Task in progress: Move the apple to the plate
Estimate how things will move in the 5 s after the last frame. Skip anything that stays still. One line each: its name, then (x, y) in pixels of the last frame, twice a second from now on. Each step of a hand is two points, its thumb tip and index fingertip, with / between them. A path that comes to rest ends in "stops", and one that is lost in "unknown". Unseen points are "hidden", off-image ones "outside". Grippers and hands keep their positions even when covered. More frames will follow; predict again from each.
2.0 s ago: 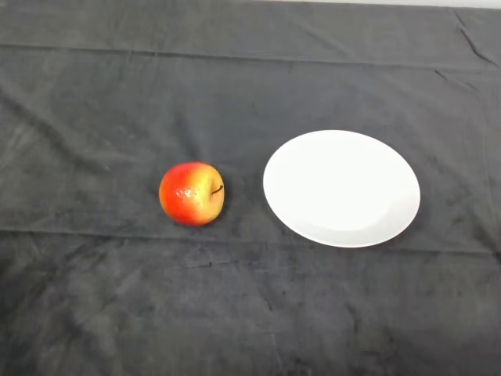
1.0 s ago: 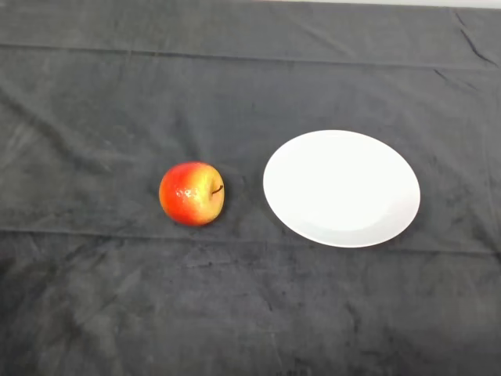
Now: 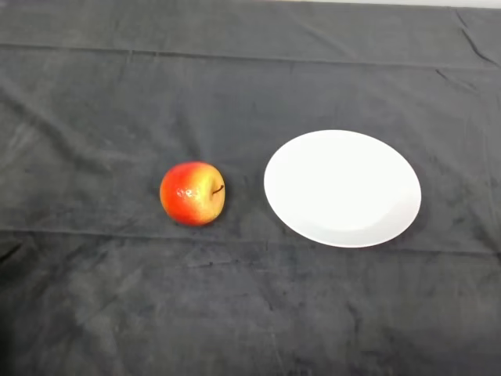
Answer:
red and yellow apple: (192, 193) (192, 193) (192, 193) (192, 193) (192, 193) (192, 193) (192, 193) (202, 196) (203, 192) (209, 168) (236, 152)
black robot hand: (21, 244)/(0, 157) (76, 217)/(0, 114) (148, 239)/(2, 108) (169, 257)/(49, 120) (201, 249)/(94, 107) (222, 242)/(125, 95) (240, 240)/(160, 94) (243, 226)/(217, 138) (242, 224)/(232, 150) (247, 199)/(236, 124) (272, 184)/(264, 108)

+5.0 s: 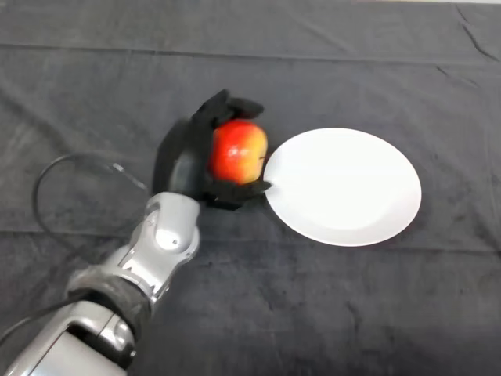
red and yellow apple: (236, 152) (286, 155) (308, 180) (322, 193) (326, 192) (323, 160) (327, 150) (319, 154) (311, 149) stops
black robot hand: (272, 184)/(264, 108) (319, 193)/(322, 114) (337, 220)/(348, 143) (346, 233)/(362, 159) (350, 234)/(362, 139) (351, 238)/(342, 96) (349, 238)/(339, 94) (336, 239)/(325, 81) (298, 197)/(262, 35) (256, 176)/(186, 6) (191, 172)/(85, 0)

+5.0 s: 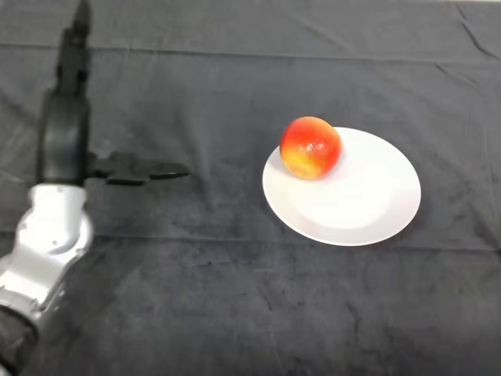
black robot hand: (191, 172)/(85, 0) (154, 194)/(18, 41) (102, 209)/(0, 78) (51, 212)/(0, 106) outside outside outside outside outside outside outside

